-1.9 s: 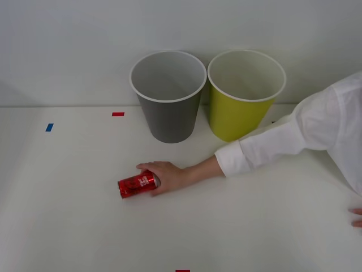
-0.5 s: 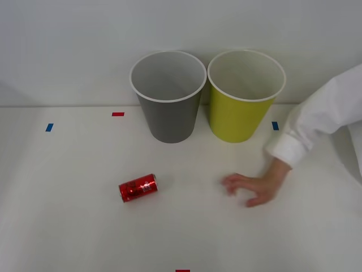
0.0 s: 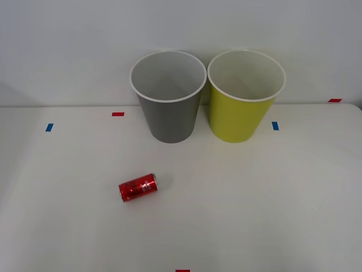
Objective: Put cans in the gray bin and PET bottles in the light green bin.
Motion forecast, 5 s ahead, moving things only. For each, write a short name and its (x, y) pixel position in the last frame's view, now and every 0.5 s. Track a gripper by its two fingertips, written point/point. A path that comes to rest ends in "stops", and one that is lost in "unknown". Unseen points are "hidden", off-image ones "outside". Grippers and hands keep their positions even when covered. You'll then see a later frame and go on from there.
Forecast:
robot's left gripper: outside outside outside outside outside outside outside outside outside outside/(20, 271) (77, 253)/(35, 232)

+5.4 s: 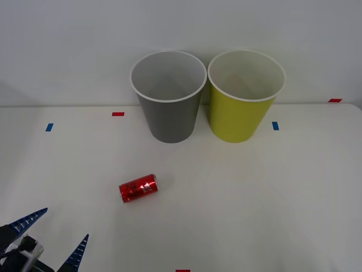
robot's left gripper: (85, 236)/(47, 211) (95, 215)/(63, 188) (104, 213)/(78, 181) (116, 214)/(95, 178) (131, 207)/(113, 172) (140, 203)/(126, 167) (143, 208)/(133, 171) (152, 203)/(143, 168) (151, 203)/(142, 171) (154, 205)/(143, 175) (150, 205)/(138, 175)

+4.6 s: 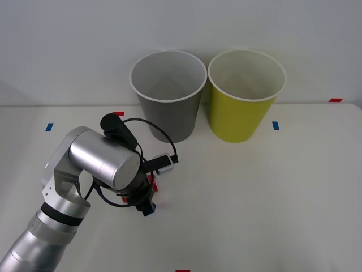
red soda can: (139, 188) (139, 188) (139, 188) (139, 188) (139, 188) (137, 184) (142, 172) (151, 157) (151, 138) (139, 91) (133, 47)
robot's left gripper: (153, 205)/(141, 176) (149, 204)/(137, 175) (152, 205)/(140, 176) (155, 204)/(145, 178) (152, 194)/(148, 184) (148, 187)/(148, 186) (151, 168)/(151, 168) (161, 154)/(161, 153) (165, 130)/(164, 129) (152, 84)/(151, 83) (144, 32)/(143, 31)

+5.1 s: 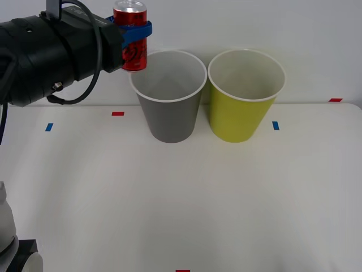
red soda can: (132, 36) (146, 31) (162, 31) (169, 33) hidden hidden hidden hidden hidden hidden hidden
robot's left gripper: (144, 24)/(143, 23) (160, 9)/(159, 8) (171, 17)/(170, 17) (176, 23)/(175, 22) (192, 24)/(161, 17) (190, 24)/(152, 15) (156, 56)/(117, 42) (127, 102)/(87, 89) (114, 123)/(73, 111) (99, 145)/(54, 137) (88, 195)/(38, 188)

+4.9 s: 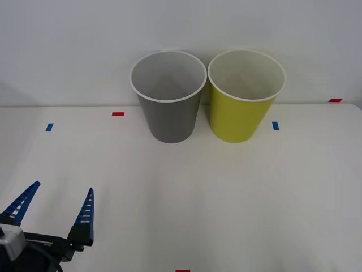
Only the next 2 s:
robot's left gripper: (89, 191)/(40, 184) (82, 225)/(27, 219) (85, 254)/(29, 249) (87, 260)/(31, 256) (87, 260)/(31, 256)

